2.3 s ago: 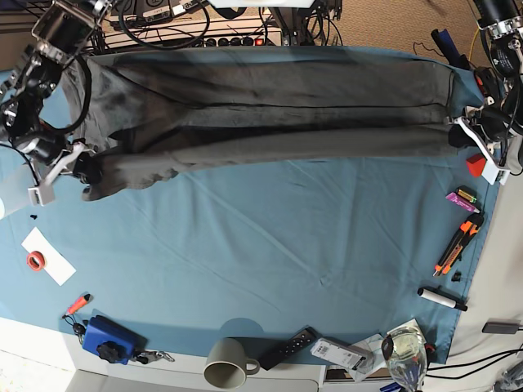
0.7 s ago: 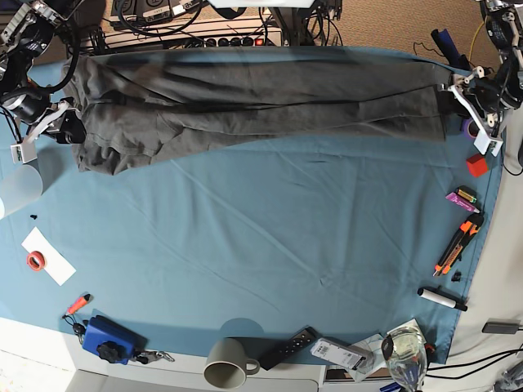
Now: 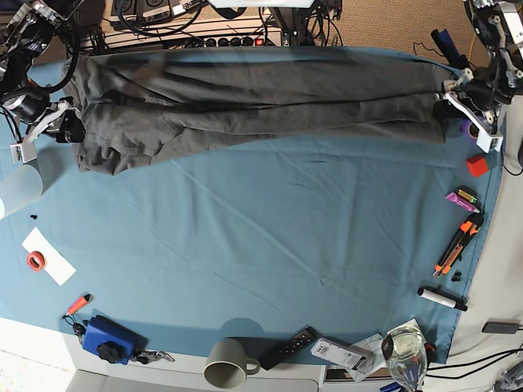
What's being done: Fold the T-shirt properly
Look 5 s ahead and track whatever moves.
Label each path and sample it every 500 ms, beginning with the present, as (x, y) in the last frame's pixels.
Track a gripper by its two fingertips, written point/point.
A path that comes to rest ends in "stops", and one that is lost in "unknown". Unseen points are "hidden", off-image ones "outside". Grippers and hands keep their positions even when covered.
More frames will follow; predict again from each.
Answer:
dark grey T-shirt: (244, 104) (244, 104) (244, 104) (237, 108) (213, 107) (194, 107) (188, 107) stops
robot's left gripper: (454, 118)/(436, 119) (418, 109)/(403, 111) (413, 111)/(411, 111) (403, 125)/(400, 124) (311, 110)/(308, 107) (238, 105)/(235, 103) (210, 113)/(208, 111) (213, 125)/(193, 107) (248, 116)/(248, 115) (246, 99)/(246, 98) (238, 73)/(238, 72)

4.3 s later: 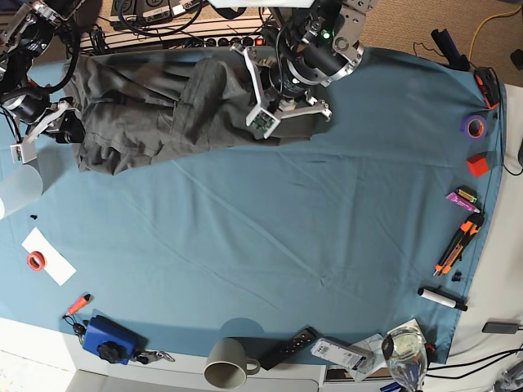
dark grey T-shirt: (188, 106) (187, 106) (187, 106) (186, 106) (186, 106) (186, 106) (186, 106) (180, 111) (149, 141) (159, 141) (174, 134)
robot's left gripper: (249, 109)/(248, 109) (236, 72)/(235, 72) (265, 108)/(264, 108) (262, 102)/(262, 102) (261, 104)/(261, 104) (261, 105)/(261, 105) (259, 108)/(258, 108) (264, 110)/(263, 109) (267, 107)/(267, 107) (283, 99)/(282, 99) (339, 99)/(338, 99)
robot's right gripper: (84, 131)/(74, 132) (84, 131)/(74, 132) (86, 135)/(77, 136) (71, 133)/(60, 134) (71, 119)/(52, 121) (83, 121)/(68, 119) (109, 126)/(96, 125) (112, 123)/(110, 123) (75, 186)/(73, 186) (100, 193)/(99, 193) (130, 177)/(128, 177)

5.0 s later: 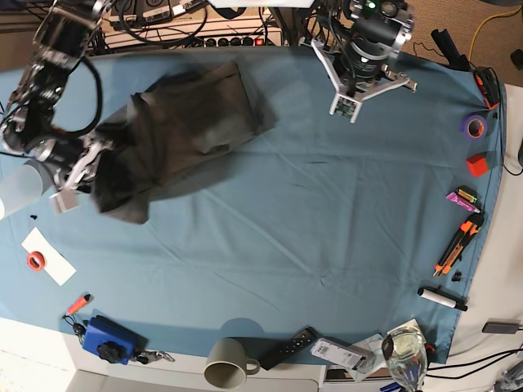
dark grey T-shirt: (174, 134) (185, 129) (194, 126) (194, 127) (194, 132) (192, 132) (191, 131) (191, 131) (191, 129) (192, 128) (193, 124)
robot's left gripper: (339, 99)/(338, 99) (358, 98)/(358, 98) (363, 100)/(362, 100) (362, 99)/(362, 99) (362, 94)/(361, 93) (359, 93)/(359, 92) (357, 96)/(357, 95) (355, 95)/(354, 95) (354, 97)/(354, 97) (354, 98)/(353, 98) (353, 102)/(353, 102)
robot's right gripper: (130, 177)/(128, 177) (179, 158)/(178, 159) (200, 134)/(198, 136) (220, 127)/(210, 139) (156, 136)/(144, 144) (114, 163)/(104, 168) (108, 170)/(99, 174) (141, 203)/(133, 206) (153, 200)/(138, 207) (165, 178)/(164, 178) (193, 158)/(192, 159)

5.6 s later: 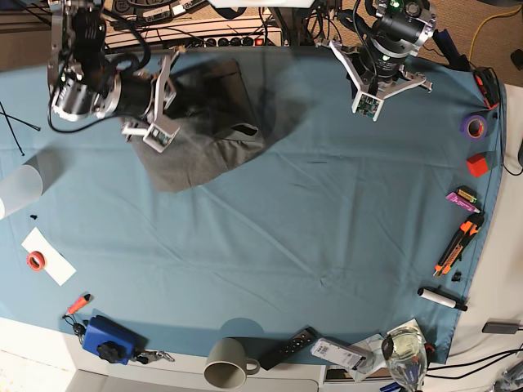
robot's left gripper: (353, 103)/(353, 102) (353, 103)/(353, 102) (352, 102)/(352, 102) (346, 101)/(346, 101) (346, 101)/(345, 101) (345, 103)/(345, 103) (365, 106)/(364, 106) (411, 68)/(411, 68) (408, 23)/(407, 23) outside outside
robot's right gripper: (198, 97)/(197, 99) (207, 59)/(201, 69) (152, 102)/(143, 112) (169, 97)/(162, 103) (185, 95)/(178, 101) (206, 131)/(199, 136) (165, 148)/(157, 152) (120, 91)/(110, 95) (133, 18)/(123, 22) outside outside

